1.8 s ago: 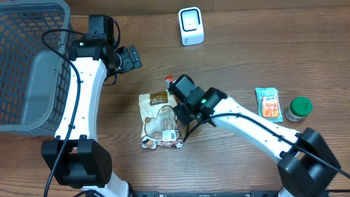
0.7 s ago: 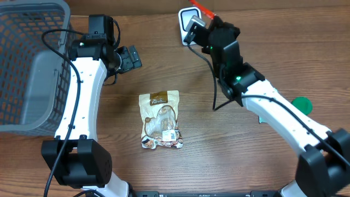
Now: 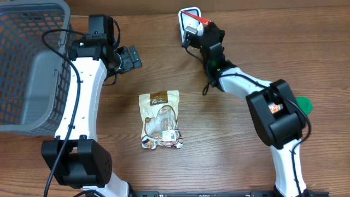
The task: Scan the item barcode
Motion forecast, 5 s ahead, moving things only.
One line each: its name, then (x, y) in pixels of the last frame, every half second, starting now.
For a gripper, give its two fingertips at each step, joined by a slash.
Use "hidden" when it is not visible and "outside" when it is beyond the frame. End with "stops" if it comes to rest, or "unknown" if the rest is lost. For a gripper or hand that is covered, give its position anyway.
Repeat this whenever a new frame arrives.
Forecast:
red stick sachet: (199, 19) (202, 21) (205, 23) (199, 22) (202, 19) (222, 44) (237, 93) (241, 102) stops
robot's right gripper: (213, 24)/(213, 24) (215, 19)/(215, 19) (217, 28)/(217, 28) (216, 29)/(216, 29) (210, 23)/(210, 23) (230, 79)/(230, 79) (241, 106)/(241, 106) (239, 115)/(249, 113) (205, 97)/(214, 97) (154, 108)/(163, 104) (150, 119)/(159, 114)

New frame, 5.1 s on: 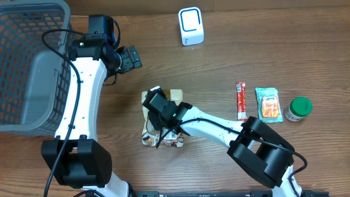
beige and brown snack pouch: (162, 118) (186, 110) (185, 110) (184, 108) stops
robot's left gripper: (111, 73)/(136, 62) (111, 73)/(136, 62) (111, 73)/(136, 62) (111, 73)/(136, 62) (111, 73)/(136, 62) (111, 73)/(136, 62) (111, 73)/(136, 62) (111, 73)/(136, 62) (113, 77)/(138, 65) (129, 99)/(147, 91) (149, 125)/(169, 118)
robot's right gripper: (154, 117)/(162, 112) (177, 104)/(187, 102) (183, 105)/(186, 105) (185, 122)/(187, 122) (180, 119)/(182, 119) (178, 125)/(178, 125) (177, 129)/(178, 128) (178, 107)/(194, 104) (193, 101)/(210, 96) stops

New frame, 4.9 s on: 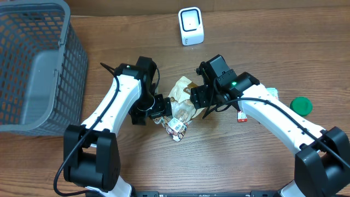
robot's left gripper: (147, 124)/(170, 118) (155, 118)/(169, 112) (154, 123)/(168, 116) (158, 119)/(172, 113) (158, 120)/(172, 114) (160, 121)/(172, 116) (160, 121)/(172, 116) (159, 121)/(171, 116) (156, 121)/(171, 115) (160, 112)/(169, 110) (160, 109)/(170, 109)
robot's right gripper: (192, 100)/(209, 95) (192, 99)/(209, 94) (197, 97)/(215, 93) (193, 98)/(213, 91) (195, 96)/(213, 88) (192, 100)/(210, 93) (188, 105)/(205, 98) (182, 110)/(195, 105) (181, 115)/(191, 111) (182, 103)/(201, 94) (187, 96)/(208, 88)

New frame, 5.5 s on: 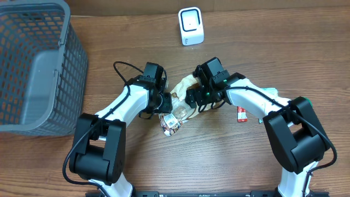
beige and brown snack pouch: (183, 103) (178, 105) (174, 107) (170, 111) (171, 106) (170, 96) (167, 64) (166, 30) (168, 1) (172, 0) (173, 0)
robot's left gripper: (160, 109)/(170, 109) (160, 109)/(170, 109) (159, 109)/(169, 109) (151, 108)/(171, 107) (136, 79)/(159, 73) (111, 81)/(133, 69) (98, 79)/(122, 69) stops
robot's right gripper: (187, 102)/(205, 96) (181, 108)/(196, 104) (181, 110)/(186, 108) (181, 111)/(184, 110) (181, 111)/(185, 110) (186, 94)/(189, 93) (191, 73)/(195, 70) (187, 28)/(191, 24) (196, 0)/outside outside outside

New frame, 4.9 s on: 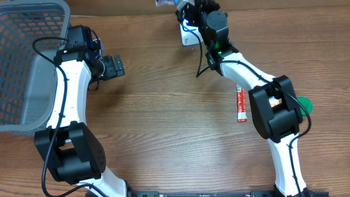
beige and brown snack pouch: (172, 0) (175, 2) (178, 4) (182, 5) (184, 7) (182, 10) (205, 93) (214, 111) (216, 109) (223, 102) (227, 99)
robot's right gripper: outside outside (193, 4)/(194, 3) (192, 14)/(193, 13) (189, 11)/(190, 10) (206, 14)/(207, 13) (222, 97)/(225, 95) (218, 100)/(232, 95) (211, 120)/(221, 122) (221, 110)/(230, 111) (234, 106)/(244, 105)

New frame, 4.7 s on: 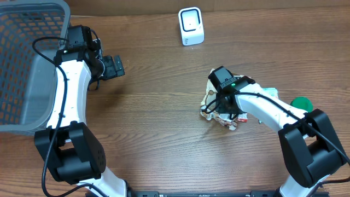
red stick sachet: (242, 102) (248, 102) (254, 102) stops
robot's right gripper: (227, 108)/(236, 108) (238, 105)/(248, 103) (226, 97)/(252, 91) (226, 97)/(252, 92) (226, 97)/(252, 92) (226, 97)/(252, 91) (226, 96)/(252, 91) (241, 74)/(275, 70) (292, 103)/(334, 98) (301, 120)/(339, 120) (304, 116)/(343, 105)

